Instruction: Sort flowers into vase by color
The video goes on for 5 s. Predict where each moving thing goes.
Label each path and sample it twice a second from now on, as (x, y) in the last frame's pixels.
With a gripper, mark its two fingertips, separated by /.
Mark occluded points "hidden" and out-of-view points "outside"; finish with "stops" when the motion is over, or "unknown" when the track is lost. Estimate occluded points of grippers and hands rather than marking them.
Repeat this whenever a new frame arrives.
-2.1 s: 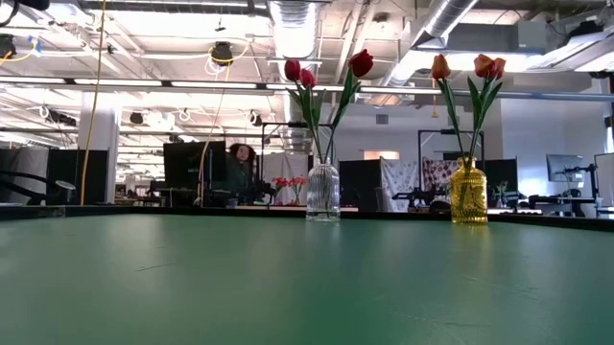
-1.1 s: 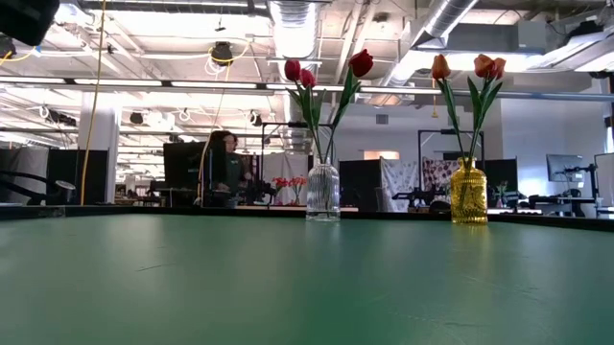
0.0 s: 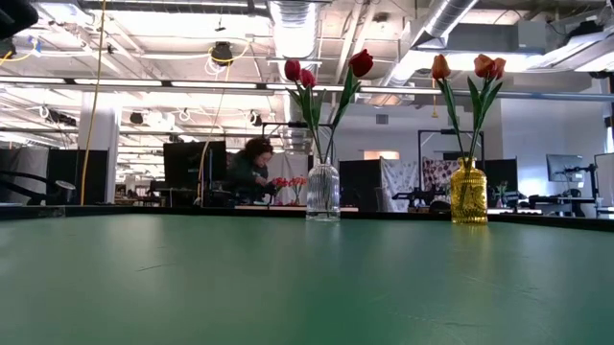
robot's left gripper: outside outside outside outside outside outside outside outside outside (126, 56)/(126, 56) (147, 90)/(147, 90)
robot's right gripper: outside outside outside outside outside (305, 20)/(305, 20) (330, 48)/(331, 49) (326, 44)/(326, 45) (325, 37)/(325, 38) (326, 42)/(326, 43) (332, 64)/(332, 65)

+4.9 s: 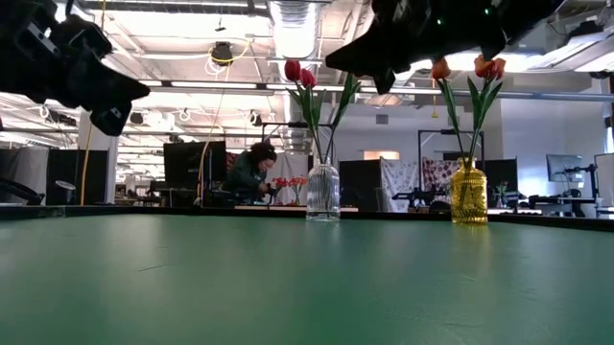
robot's left gripper: (145, 93)/(145, 93) (151, 96)/(151, 96) (160, 103)/(160, 103) stops
robot's right gripper: (329, 62)/(329, 63) (371, 100)/(371, 100) (413, 114)/(413, 114) (435, 116)/(435, 116) (466, 129)/(466, 129) (481, 105)/(481, 106) stops

